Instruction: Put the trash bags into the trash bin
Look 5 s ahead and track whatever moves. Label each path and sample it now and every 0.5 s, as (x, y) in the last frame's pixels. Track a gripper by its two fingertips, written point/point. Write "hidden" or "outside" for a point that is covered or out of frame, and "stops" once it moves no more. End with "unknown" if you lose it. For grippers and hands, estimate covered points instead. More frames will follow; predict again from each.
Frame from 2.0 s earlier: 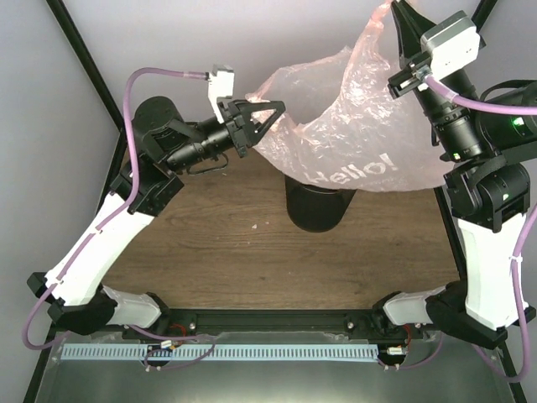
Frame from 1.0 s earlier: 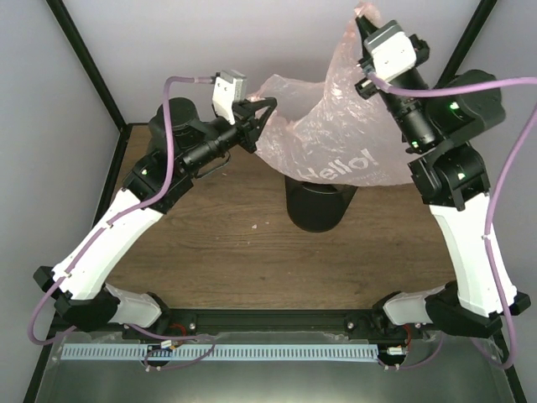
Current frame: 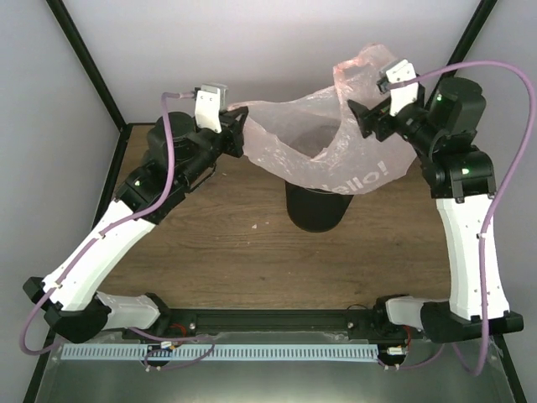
pink translucent plastic bag: (333, 134) (323, 140) (319, 131) (313, 136) (303, 139) (286, 129) (284, 130) (288, 132) (287, 133) (286, 134) (296, 134)
robot's left gripper: (245, 108)/(246, 108) (224, 104)/(225, 104) (214, 93)/(215, 93) (215, 86)/(216, 86) (218, 84)/(218, 84) (217, 76)/(218, 76) (219, 75)/(220, 75) (222, 78)/(223, 78) (227, 82)/(228, 82) (234, 90)/(234, 90) (258, 103)/(259, 103)
robot's right gripper: (350, 102)/(384, 78) (364, 138)/(397, 115) (377, 145)/(415, 122) (375, 167)/(398, 147) (351, 147)/(354, 144) (317, 138)/(317, 138) (311, 155)/(312, 153) (350, 132)/(365, 123) (340, 152)/(346, 147) (318, 166)/(324, 160) (376, 139)/(387, 135)

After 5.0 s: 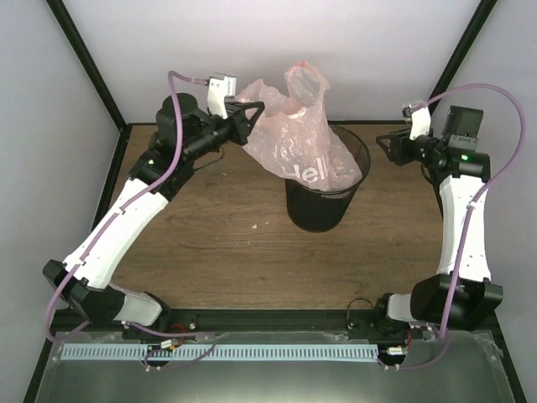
pink translucent plastic bag: (297, 134) (303, 133) (291, 133) (291, 136) (288, 139) (276, 143) (273, 147) (278, 153) (278, 156) (278, 157) (275, 161)
black mesh trash bin: (325, 176) (320, 176) (300, 174) (300, 174) (295, 175) (282, 177) (275, 179) stops
robot's left gripper: (262, 104)/(262, 104) (274, 110)/(275, 110) (270, 129)/(270, 129) (276, 140)/(277, 140) (266, 139)/(267, 140) (255, 152)/(256, 152) (264, 157)/(265, 158) (281, 167)/(282, 167) (281, 170)/(281, 171) (275, 169)/(275, 169) (254, 169)/(254, 170)
robot's right gripper: (378, 139)/(389, 136) (372, 166)/(382, 165) (332, 192)/(340, 187) (351, 187)/(360, 182) (354, 152)/(363, 151) (318, 177)/(325, 174) (318, 194)/(326, 187) (328, 190)/(336, 185) (326, 125)/(339, 113) (304, 126)/(309, 123) (312, 132)/(312, 132)

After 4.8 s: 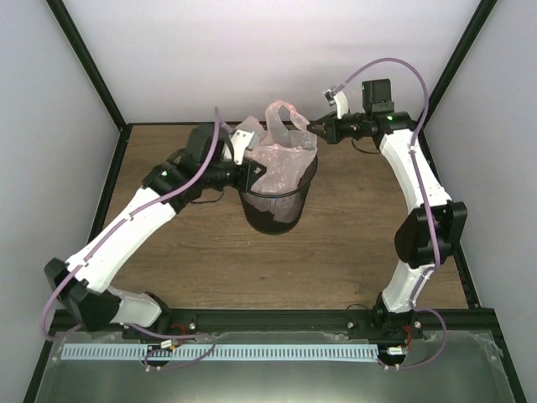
pink translucent plastic bag: (278, 158) (270, 167) (264, 176) (266, 178) (267, 183) (268, 187) (269, 184) (270, 183) (270, 183) (274, 181) (273, 179)
robot's left gripper: (265, 169)/(265, 169) (233, 185)/(234, 185) (219, 204)/(220, 204) (223, 216)/(223, 217) (218, 219)/(219, 219) (220, 230)/(221, 230) (198, 215)/(221, 217) (209, 193)/(231, 201) (222, 204)/(243, 215) (218, 191)/(219, 191) (203, 180)/(203, 180)
robot's right gripper: (308, 128)/(308, 128) (322, 140)/(322, 140) (328, 172)/(328, 172) (333, 175)/(333, 175) (337, 175)/(337, 175) (333, 193)/(333, 193) (334, 194)/(349, 175) (322, 201)/(332, 168) (302, 188)/(305, 174) (317, 145)/(317, 145) (354, 137)/(354, 137)

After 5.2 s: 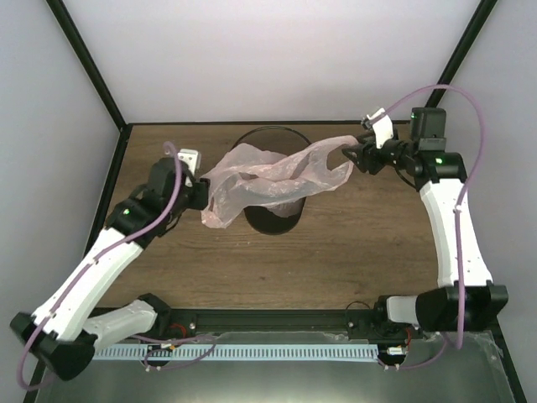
pink translucent plastic bag: (273, 179) (272, 179) (273, 178) (274, 175) (274, 173) (273, 165) (273, 161) (277, 168) (281, 176) (284, 181) (284, 181)
black mesh trash bin: (274, 179) (274, 179) (274, 179) (274, 179) (274, 179) (274, 179) (275, 181) (279, 189) (283, 196) (286, 201) (286, 201)
robot's left gripper: (190, 178)/(209, 181) (197, 194)/(220, 199) (209, 188)/(216, 189) (215, 171)/(216, 171) (214, 165)/(215, 165) (215, 150)/(215, 151) (218, 151)/(218, 151) (226, 187)/(226, 187) (197, 191)/(213, 190) (198, 191)/(215, 199) (225, 203)/(240, 217)
robot's right gripper: (344, 150)/(358, 138) (331, 156)/(346, 132) (324, 143)/(327, 139) (318, 148)/(329, 129) (310, 150)/(311, 147) (315, 127)/(315, 127) (309, 127)/(309, 126) (312, 155)/(312, 155) (347, 155)/(358, 150) (353, 179)/(368, 158) (339, 183)/(351, 159)

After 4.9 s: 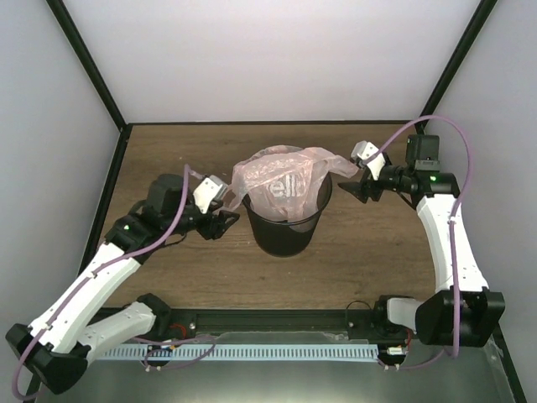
pink translucent plastic bag: (284, 181) (284, 181) (284, 183) (285, 187) (289, 195) (289, 196) (289, 198) (289, 198) (291, 198) (294, 196) (296, 196)
robot's left gripper: (224, 203)/(239, 216) (235, 208)/(238, 212) (243, 223)/(243, 223) (255, 241)/(256, 242) (252, 244)/(252, 244) (249, 247)/(249, 247) (233, 235)/(249, 243) (205, 210)/(227, 208) (235, 214)/(251, 214) (252, 217)/(254, 217) (249, 232)/(249, 232)
robot's right gripper: (339, 185)/(351, 161) (335, 170)/(338, 162) (339, 191)/(339, 191) (336, 217)/(336, 217) (333, 229)/(333, 229) (333, 232)/(334, 231) (334, 245)/(341, 223) (343, 203)/(356, 188) (340, 206)/(354, 195) (340, 208)/(342, 207) (346, 219)/(347, 219)

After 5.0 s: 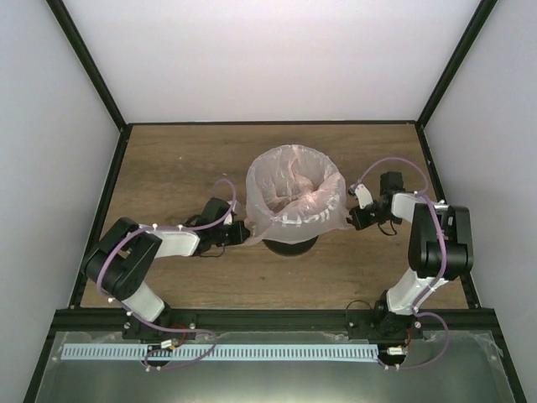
pink translucent plastic bag: (296, 196) (295, 199) (294, 199) (277, 208) (245, 225) (246, 225) (246, 225) (246, 225) (245, 223) stops
black mesh trash bin: (293, 200) (293, 200) (292, 200) (275, 206) (244, 218) stops
robot's left gripper: (249, 232)/(249, 232) (236, 227)/(249, 226) (219, 188)/(239, 190) (221, 173)/(241, 181) (227, 186)/(244, 192) (238, 204)/(253, 211) (239, 201)/(255, 209) (245, 222)/(259, 232) (245, 238)/(259, 248) (248, 225)/(263, 235) (246, 247)/(259, 256)
robot's right gripper: (346, 219)/(347, 219) (346, 219)/(358, 211) (354, 198)/(368, 187) (308, 221)/(315, 207) (325, 221)/(335, 206) (330, 210)/(346, 197) (330, 207)/(347, 193) (330, 207)/(346, 193) (328, 210)/(344, 194) (326, 212)/(341, 196) (326, 213)/(340, 196)

